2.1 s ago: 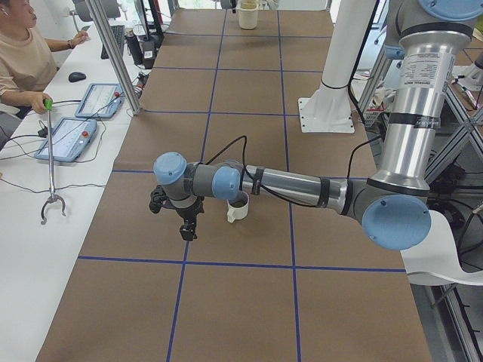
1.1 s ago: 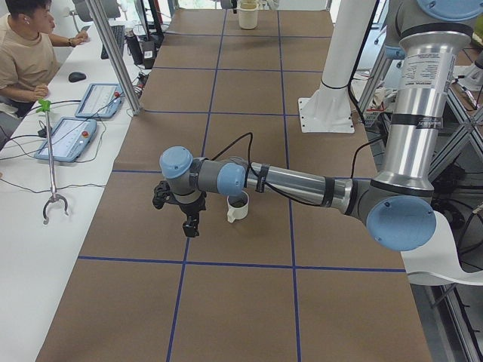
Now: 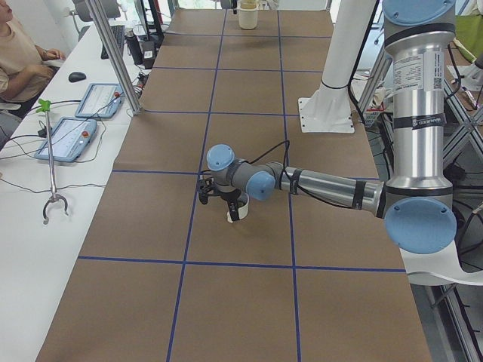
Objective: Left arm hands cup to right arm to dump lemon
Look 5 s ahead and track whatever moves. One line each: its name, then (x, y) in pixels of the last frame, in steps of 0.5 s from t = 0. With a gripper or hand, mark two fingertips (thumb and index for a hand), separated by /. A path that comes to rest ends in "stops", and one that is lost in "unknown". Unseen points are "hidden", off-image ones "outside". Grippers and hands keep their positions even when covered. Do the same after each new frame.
white mug: (238, 207) (238, 207) (238, 207) (236, 201) (234, 179) (231, 142) (228, 104) (227, 96) (226, 90) (231, 86) (237, 81)
hand on the left: (51, 70)/(54, 75) (46, 74)/(49, 79) (41, 77)/(44, 83) (35, 92)/(36, 98) (31, 106)/(30, 112) stops
hand on the right: (59, 54)/(65, 58) (57, 60)/(63, 63) (55, 66)/(61, 68) (53, 70)/(59, 72) stops
robot's left gripper: (238, 220)/(235, 199) (243, 221)/(241, 201) (245, 219)/(242, 201) (244, 213)/(243, 206) (236, 185)/(236, 184) (226, 137)/(225, 137) (233, 104)/(232, 104) (233, 94)/(232, 93) (231, 90)/(231, 89) (238, 80)/(237, 79) (243, 77)/(243, 77)
robot's right gripper: (237, 17)/(235, 12) (237, 18)/(235, 13) (237, 18)/(235, 13) (237, 19)/(235, 14) (236, 20)/(233, 15) (228, 29)/(223, 24) (224, 49)/(219, 43) (238, 69)/(232, 63) (256, 82)/(250, 74) stops

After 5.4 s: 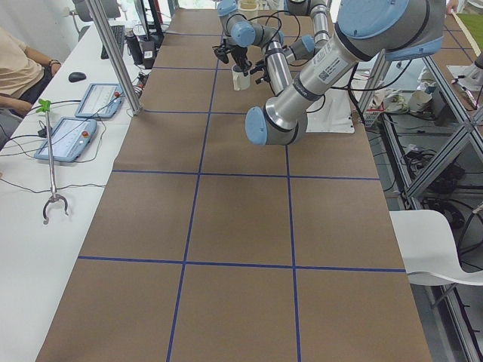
white mug: (241, 78) (243, 78) (245, 76) (247, 75) (248, 75) (249, 74) (251, 74) (248, 71) (241, 64) (237, 60) hidden
robot's left gripper: (246, 76)/(246, 76) (250, 76)/(249, 75) (251, 75)/(251, 75) (254, 74)/(253, 74) (255, 74)/(254, 73) (256, 73)/(256, 73) (257, 72)/(257, 72) (261, 69)/(254, 62) (259, 64)/(249, 54) (256, 73)/(246, 63) (255, 76)/(245, 66)
robot's right gripper: (256, 84)/(251, 75) (256, 85)/(250, 76) (255, 85)/(250, 76) (255, 85)/(249, 76) (254, 85)/(249, 76) (253, 84)/(248, 75) (253, 84)/(248, 76) (252, 85)/(248, 77) (245, 79)/(241, 71) (233, 59)/(231, 51) (234, 34)/(233, 29)

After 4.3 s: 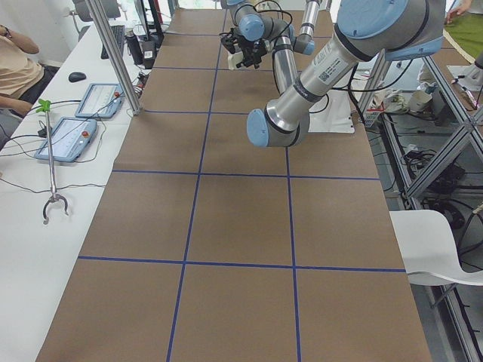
robot's left gripper: (257, 68)/(247, 58) (255, 75)/(246, 65) (254, 77)/(244, 67) stops
robot's right gripper: (237, 70)/(235, 62) (232, 44)/(230, 38) (239, 24)/(238, 21) (246, 10)/(247, 13) (247, 3)/(249, 11) outside/(248, 10) outside/(248, 7) outside/(246, 5) outside/(247, 2) stops

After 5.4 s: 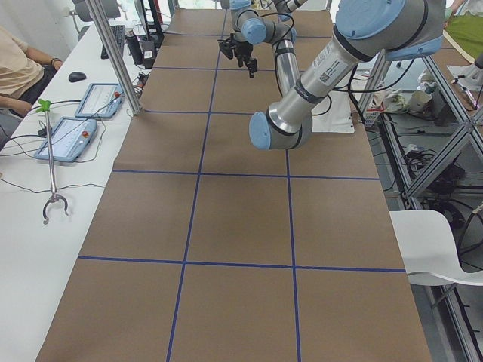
white mug: hidden hidden hidden (211, 49) (218, 57) (224, 65) (231, 73) stops
robot's left gripper: (252, 79)/(242, 69) (252, 79)/(242, 69) (249, 79)/(240, 69) (240, 82)/(232, 72) (233, 79)/(225, 68) (236, 70)/(228, 61) (238, 69)/(231, 62) (240, 70)/(234, 65) (241, 71)/(236, 66) stops
robot's right gripper: outside/(237, 5) (223, 8)/(228, 20) (214, 32)/(218, 37) (213, 63)/(216, 60) (224, 81)/(226, 73) (231, 86)/(232, 76) (231, 85)/(232, 76) stops

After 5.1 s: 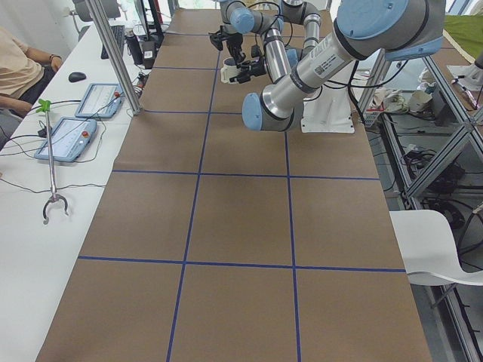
white mug: (230, 71) (229, 69) (227, 67) (226, 66) (227, 103) (228, 141) (225, 179) (228, 193) (231, 203) (234, 210) (236, 212)
hand on the left: (32, 106)/(30, 112) (34, 103)/(32, 110) (35, 101)/(33, 108) (37, 99)/(35, 106) (37, 97)/(35, 104) (37, 97)/(35, 104) (37, 98)/(35, 105) (37, 99)/(35, 105) (37, 99)/(35, 105) (37, 99)/(35, 105) (39, 96)/(37, 102)
robot's left gripper: (240, 69)/(238, 68) (239, 68)/(239, 67) (238, 65)/(238, 64) (233, 63)/(233, 62) (235, 96)/(235, 96) (230, 145)/(230, 144) (225, 181)/(225, 180) (227, 199)/(227, 198) (234, 207)/(234, 206) (231, 203)/(234, 188) (217, 223)/(225, 201)
robot's right gripper: (230, 82)/(231, 73) (233, 84)/(234, 75) (236, 88)/(236, 78) (236, 90)/(236, 80) (232, 82)/(231, 71) (230, 63)/(228, 54) (233, 40)/(229, 31) (237, 29)/(233, 21) (237, 28)/(234, 21) (240, 25)/(237, 19) (245, 15)/(241, 8)

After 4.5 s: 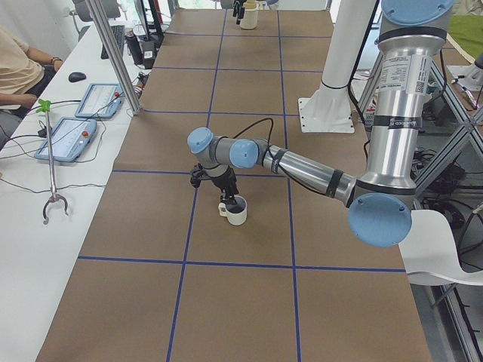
hand on the left: (37, 99)/(35, 105) (39, 95)/(37, 101) (42, 92)/(40, 98) (44, 89)/(43, 95) outside outside outside (43, 94)/(40, 99) (39, 99)/(37, 104) stops
robot's left gripper: (230, 203)/(233, 187) (216, 226)/(224, 204) (212, 253)/(219, 228) (213, 262)/(218, 236) (211, 261)/(217, 235) stops
robot's right gripper: (241, 25)/(238, 18) (245, 14)/(242, 7) (251, 9)/(249, 2) (251, 9)/(249, 2) (250, 9)/(248, 2) stops

